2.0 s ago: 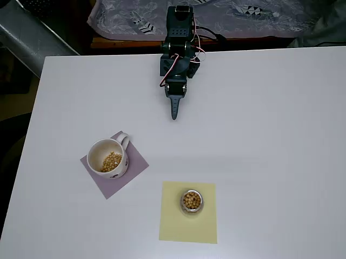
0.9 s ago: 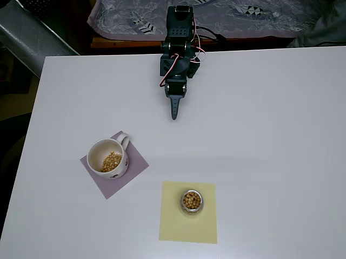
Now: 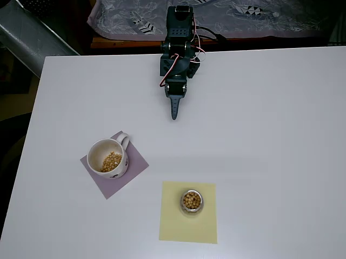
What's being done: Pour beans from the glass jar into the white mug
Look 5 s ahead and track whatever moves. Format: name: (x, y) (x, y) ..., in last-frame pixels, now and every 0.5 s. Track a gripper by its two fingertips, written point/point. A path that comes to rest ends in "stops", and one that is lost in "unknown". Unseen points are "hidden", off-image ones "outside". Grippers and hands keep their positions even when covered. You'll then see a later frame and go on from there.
glass jar of beans: (192, 201) (192, 201) (192, 201) (192, 201) (192, 201) (192, 201) (192, 201) (190, 201) (183, 198) (168, 186) (146, 172)
gripper: (173, 122)/(173, 122) (173, 122)/(173, 122) (173, 122)/(173, 122) (158, 113)/(173, 120) (145, 138)/(193, 149) (162, 178)/(206, 182) (172, 204)/(217, 205) (177, 218)/(206, 218) (177, 213)/(200, 213) (157, 201)/(178, 202) (131, 184)/(144, 187)

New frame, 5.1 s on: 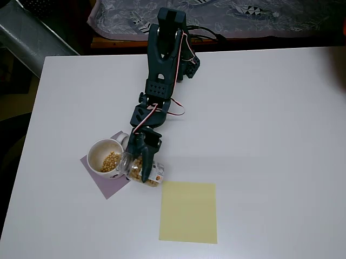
glass jar of beans: (141, 169) (134, 163) (133, 162) (133, 163) (127, 164) (123, 165) (124, 165) (126, 165) (143, 165) (165, 167) (183, 192)
gripper: (129, 181)/(140, 184) (123, 174)/(127, 176) (128, 172)/(123, 176) (128, 173)/(119, 177) (122, 175)/(108, 177) (120, 175)/(104, 176) (119, 175)/(104, 176) (120, 175)/(107, 178) (124, 176)/(128, 183) (156, 180)/(179, 184) (175, 209)/(199, 209)

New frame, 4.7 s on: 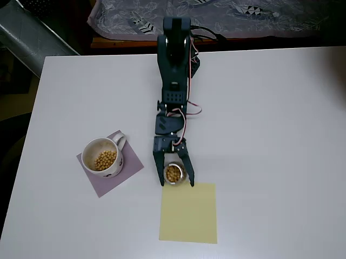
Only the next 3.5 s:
glass jar of beans: (175, 173) (188, 205) stops
gripper: (165, 188)/(189, 190) (178, 219)/(202, 219) (176, 221)/(213, 221) (174, 202)/(206, 201) (168, 151)/(182, 148) (168, 131)/(168, 131) (173, 124)/(173, 124) (176, 122)/(176, 122)

